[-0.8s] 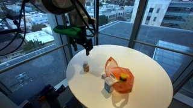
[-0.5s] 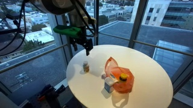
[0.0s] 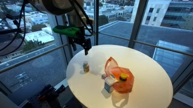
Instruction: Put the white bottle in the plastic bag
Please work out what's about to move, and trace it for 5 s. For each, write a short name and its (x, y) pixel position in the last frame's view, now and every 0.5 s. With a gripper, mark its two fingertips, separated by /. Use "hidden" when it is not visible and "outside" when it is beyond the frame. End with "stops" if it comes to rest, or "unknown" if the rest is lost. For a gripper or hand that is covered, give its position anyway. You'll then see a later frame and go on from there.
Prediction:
small white bottle: (86, 67) (86, 67) (86, 67) (86, 67) (86, 67) (87, 66) (91, 63) (96, 59) (102, 60) (108, 63) (114, 65)
gripper: (86, 55)/(76, 51) (85, 54)/(75, 51) (88, 57)/(79, 54) (90, 60)/(82, 57) (90, 64)/(82, 60) (88, 64)/(84, 62) (91, 58)/(87, 57) (97, 55)/(93, 53) (106, 55)/(102, 53) (112, 58)/(108, 55) (116, 63)/(112, 60)

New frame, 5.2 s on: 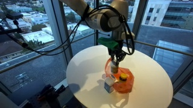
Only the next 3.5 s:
small white bottle: (114, 67) (116, 70) (115, 73) (115, 73) (120, 74) stops
gripper: (117, 64)/(113, 62) (119, 68)/(115, 65) (118, 70)/(114, 67) (117, 70)/(114, 67) (119, 71)/(112, 66) (119, 70)/(111, 64) (117, 67)/(107, 61) (113, 60)/(102, 55)

